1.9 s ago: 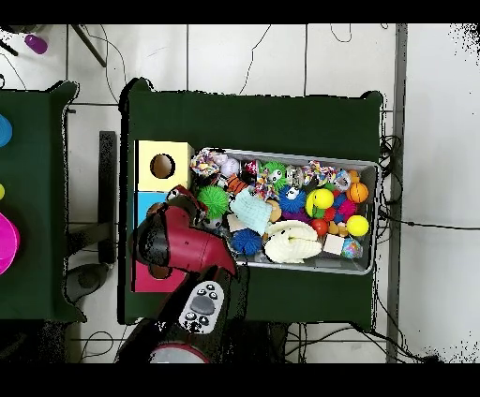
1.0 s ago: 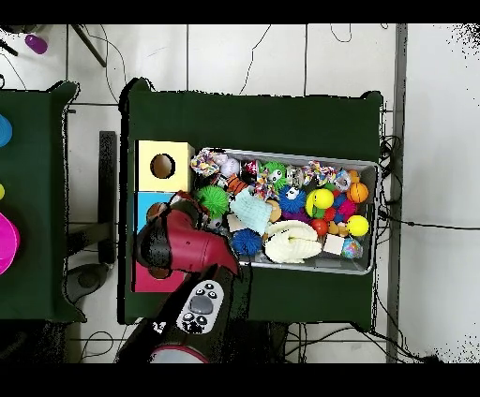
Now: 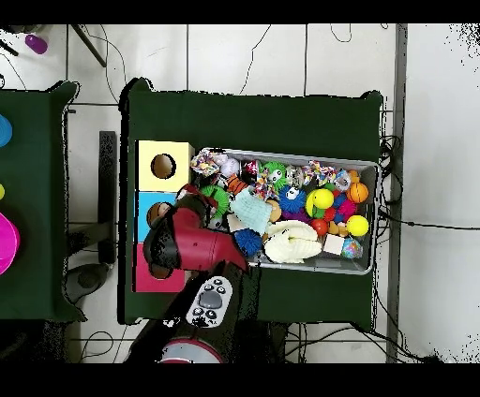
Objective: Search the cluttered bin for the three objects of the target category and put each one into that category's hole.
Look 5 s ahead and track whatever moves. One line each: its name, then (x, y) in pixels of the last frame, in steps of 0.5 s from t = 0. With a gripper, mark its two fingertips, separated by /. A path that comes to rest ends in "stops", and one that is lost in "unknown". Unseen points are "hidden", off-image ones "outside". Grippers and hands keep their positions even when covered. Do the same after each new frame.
gripper: (204, 180)/(217, 187) (214, 167)/(227, 175) (245, 144)/(258, 153) (266, 136)/(278, 146) (253, 140)/(265, 150) (244, 145)/(256, 155) (246, 141)/(258, 152) (246, 145)/(256, 158) (245, 153)/(253, 167) (242, 152)/(249, 166) (243, 154)/(250, 168)

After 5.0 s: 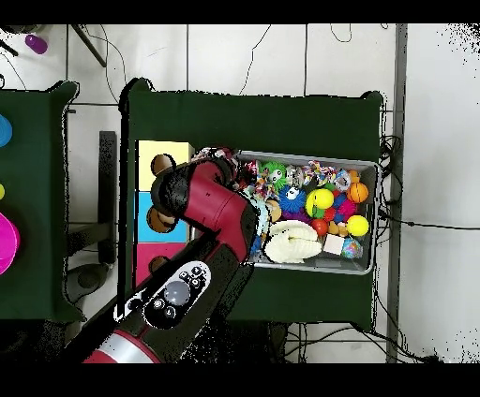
gripper: (243, 154)/(250, 168) (242, 158)/(249, 173) (239, 158)/(245, 173) (236, 159)/(242, 174) (236, 159)/(242, 173) (239, 154)/(244, 169) (241, 151)/(245, 166) (228, 152)/(230, 168) (225, 140)/(225, 157) (216, 130)/(216, 146) (214, 113)/(214, 129)

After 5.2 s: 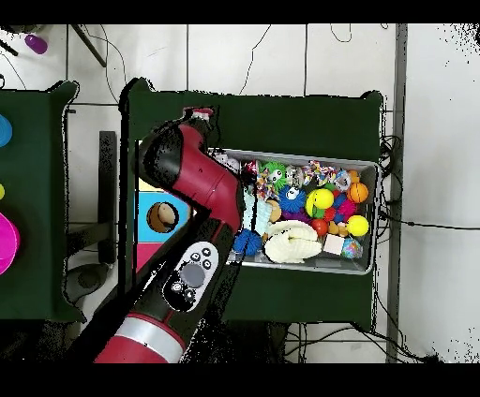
gripper: (217, 112)/(217, 128) (223, 130)/(223, 145) (220, 138)/(220, 153) (215, 148)/(213, 163) (211, 157)/(209, 171) (212, 167)/(212, 167) (211, 169)/(211, 169) (211, 171)/(211, 171) (214, 182)/(214, 182) (225, 177)/(225, 177) (226, 161)/(226, 161)

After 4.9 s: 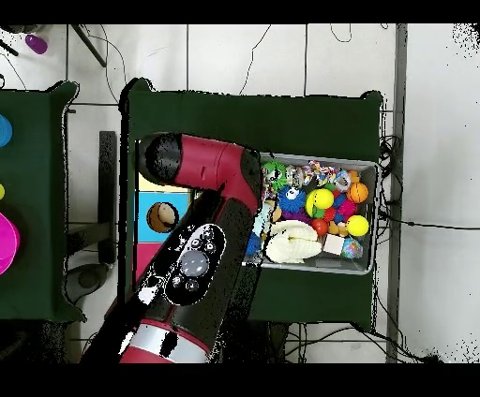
multicolored rope knot toy: hidden hidden hidden hidden hidden (160, 171) (165, 158) (173, 148) (173, 147) hidden hidden
gripper: (227, 164)/(227, 164) (219, 157)/(219, 157) (202, 163)/(202, 163) (191, 160)/(191, 160) (181, 157)/(181, 157) (171, 159)/(171, 159) (176, 154)/(176, 154) (180, 146)/(180, 146) (176, 146)/(176, 146) (160, 165)/(160, 165) (148, 177)/(148, 177)

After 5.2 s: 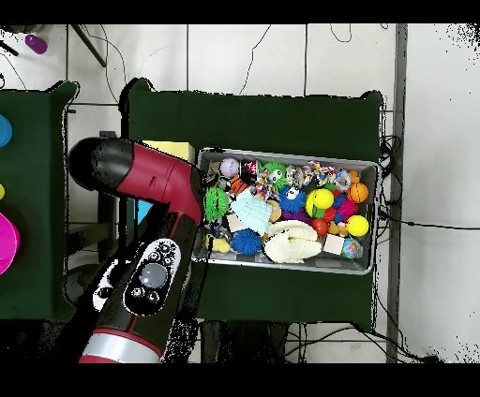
gripper: (148, 178)/(148, 178) (161, 165)/(161, 165) (171, 166)/(171, 166) (175, 164)/(175, 164) (178, 162)/(178, 162) (178, 161)/(179, 164) (178, 161)/(179, 165) (178, 161)/(179, 167) (170, 163)/(172, 173) (170, 167)/(173, 182) (169, 157)/(173, 174)

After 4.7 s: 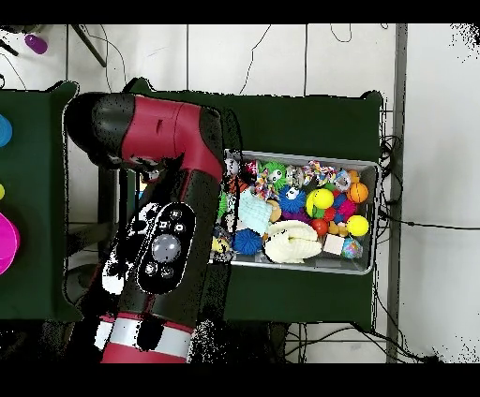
gripper: (171, 161)/(174, 177) (169, 157)/(172, 174) (195, 146)/(201, 162) (252, 123)/(262, 136) (279, 144)/(290, 156) (262, 155)/(274, 165) (247, 147)/(260, 157) (249, 133)/(263, 142) (252, 141)/(265, 149) (251, 148)/(265, 156) (259, 149)/(272, 158)

